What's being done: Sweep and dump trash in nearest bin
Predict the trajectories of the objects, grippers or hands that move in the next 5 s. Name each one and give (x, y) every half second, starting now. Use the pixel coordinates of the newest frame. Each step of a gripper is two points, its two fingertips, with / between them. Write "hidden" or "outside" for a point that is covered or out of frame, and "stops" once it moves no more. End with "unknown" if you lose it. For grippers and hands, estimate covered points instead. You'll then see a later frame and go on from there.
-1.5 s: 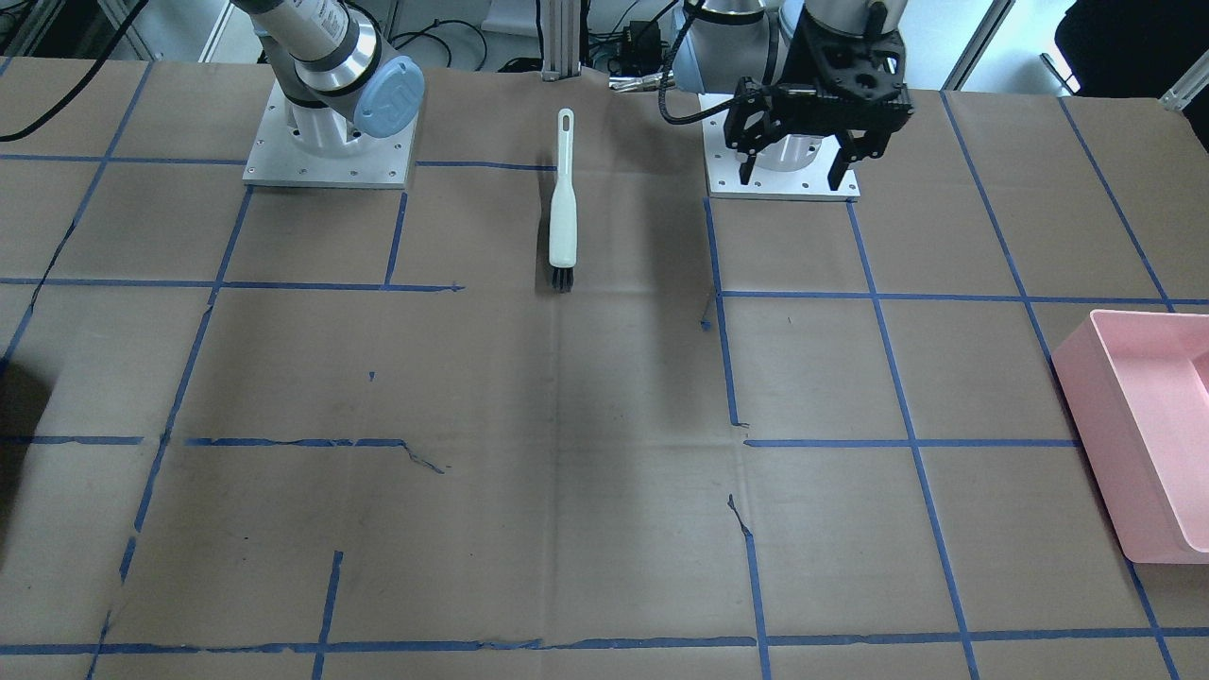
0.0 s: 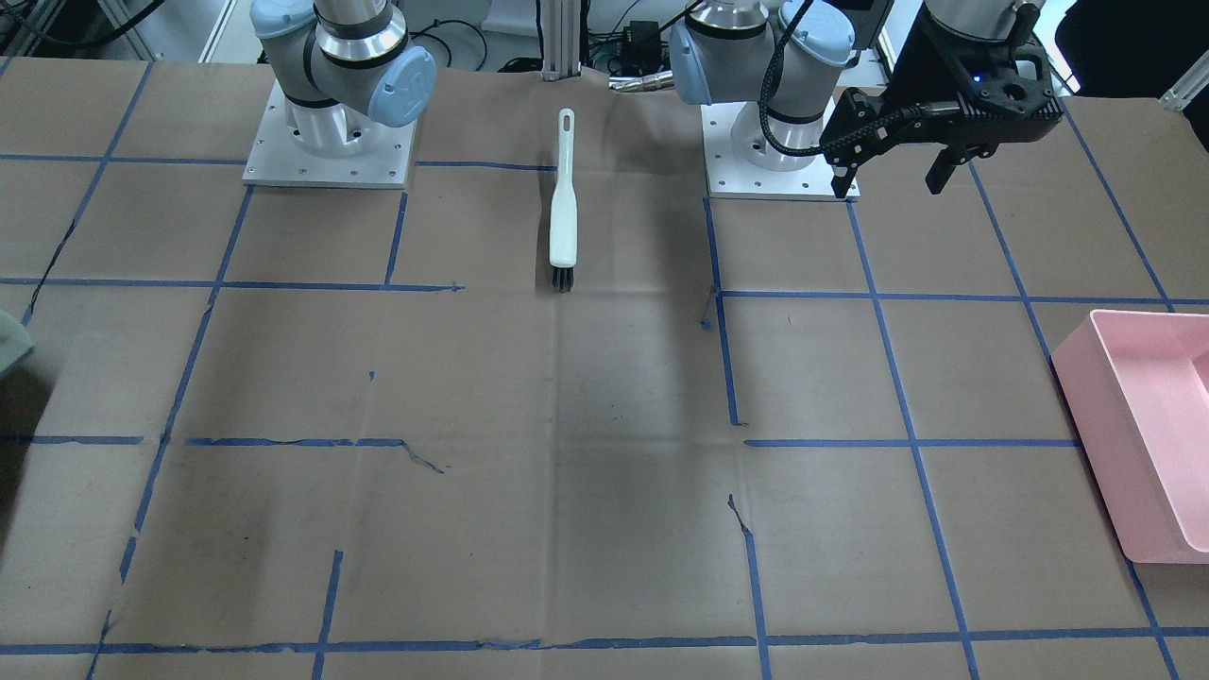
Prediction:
pale green dustpan: (6, 342) (67, 388) (183, 425) (335, 457) (487, 488) (561, 512) (572, 531) (582, 548) stops
robot's left gripper: (926, 189)/(840, 194) (928, 188)/(842, 193) (935, 204)/(848, 209) (925, 222)/(833, 224) (896, 228)/(805, 227) (892, 226)/(800, 223) (892, 229)/(802, 231) stops
robot's right gripper: outside outside (135, 298)/(99, 313) (324, 315)/(292, 324) (484, 363)/(455, 370) (578, 404)/(552, 407) (589, 435)/(563, 436) (588, 450)/(562, 451) (583, 454)/(557, 455) (584, 462)/(513, 463) (514, 408)/(428, 419)

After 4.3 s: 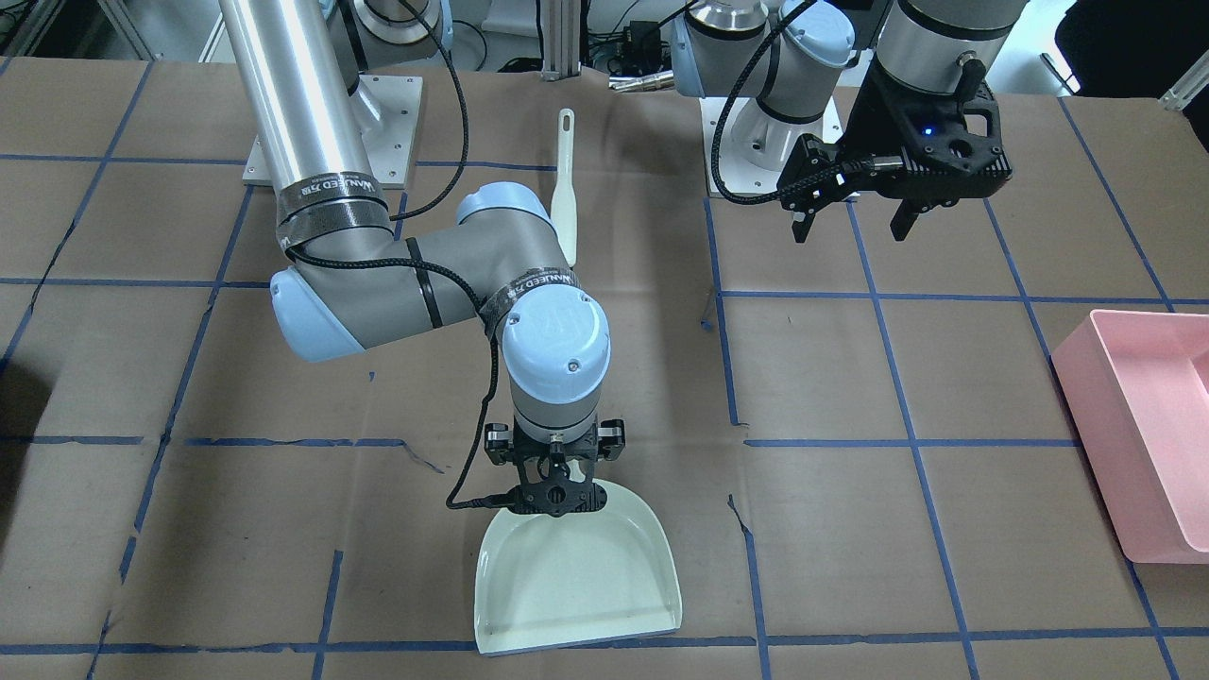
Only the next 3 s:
robot's right gripper: (583, 463)/(531, 465) (553, 437)/(472, 444) (461, 360)/(370, 375) (387, 289)/(290, 303) (364, 220)/(266, 230) (321, 215)/(221, 220) (320, 209)/(220, 213)

